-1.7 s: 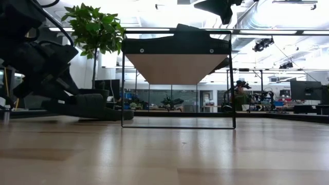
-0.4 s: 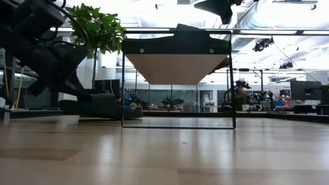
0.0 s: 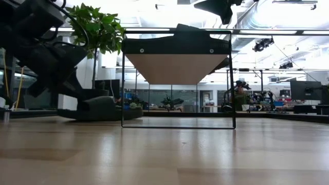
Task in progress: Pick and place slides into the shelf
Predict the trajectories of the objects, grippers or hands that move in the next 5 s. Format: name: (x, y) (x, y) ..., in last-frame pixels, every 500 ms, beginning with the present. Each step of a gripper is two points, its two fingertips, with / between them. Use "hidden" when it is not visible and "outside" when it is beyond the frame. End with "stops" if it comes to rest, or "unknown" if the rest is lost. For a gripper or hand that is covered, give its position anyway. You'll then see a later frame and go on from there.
robot's left gripper: (87, 91)/(88, 90) (87, 89)/(87, 88) (82, 94)/(79, 94) (88, 68)/(84, 68) (82, 72)/(78, 79) (83, 82)/(80, 93) (88, 88)/(87, 98) (95, 89)/(93, 98) (94, 94)/(94, 103) (94, 98)/(94, 101) (92, 97)/(92, 97)

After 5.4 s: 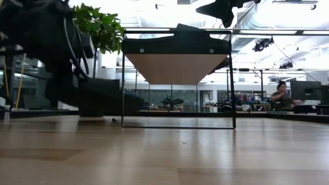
black slide sandal: (99, 98) (84, 81) (86, 65) (85, 67) (93, 57) (92, 51) (95, 38) (101, 26) (121, 3) (139, 1) (153, 1)
robot's left gripper: (90, 78)/(90, 79) (77, 62)/(77, 62) (79, 47)/(79, 47) (78, 47)/(78, 47) (87, 34)/(87, 34) (85, 31)/(85, 31) (87, 17)/(87, 18) (88, 11)/(88, 11) outside outside outside
robot's right gripper: outside/(195, 10) outside/(197, 15) outside/(197, 16) outside/(197, 16) (198, 1)/(198, 17) (199, 4)/(198, 20) (199, 3)/(199, 20) (198, 5)/(198, 21) outside/(187, 0) outside outside/(184, 3)

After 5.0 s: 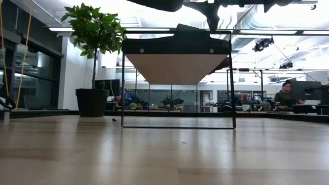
black slide sandal: (153, 1) (167, 0) hidden hidden hidden hidden (162, 1) (161, 1) (164, 10) (171, 24) (178, 39)
robot's right gripper: outside/(184, 3) outside/(184, 8) outside outside outside outside outside/(168, 4) (174, 1)/(174, 4) (181, 13)/(181, 16) (187, 26)/(187, 29) (193, 42)/(194, 44)

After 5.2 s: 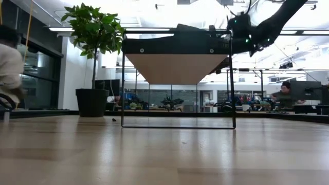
black slide sandal: (181, 44) hidden hidden hidden hidden (176, 71) hidden hidden hidden hidden hidden
robot's right gripper: (192, 53)/(193, 55) (191, 69)/(192, 71) (192, 72)/(192, 75) (192, 71)/(192, 73) (192, 73)/(193, 76) (191, 69)/(193, 78) (194, 69)/(197, 80) (199, 74)/(202, 85) (206, 52)/(208, 62) (218, 13)/(217, 25) outside

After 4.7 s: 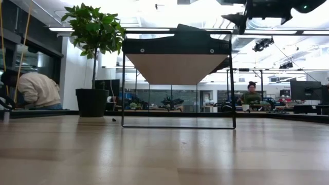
robot's right gripper: (222, 3)/(220, 16) outside outside/(218, 6) outside outside outside outside outside outside outside outside

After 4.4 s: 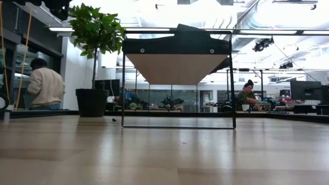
robot's left gripper: outside outside outside outside outside (85, 9)/(74, 0) (85, 19)/(74, 11) (88, 30)/(78, 23) (88, 33)/(79, 26) (86, 47)/(77, 41) (88, 51)/(80, 46)
robot's right gripper: outside outside outside outside outside outside outside outside/(259, 14) (258, 25)/(250, 36) (258, 48)/(250, 56) (257, 52)/(250, 60)

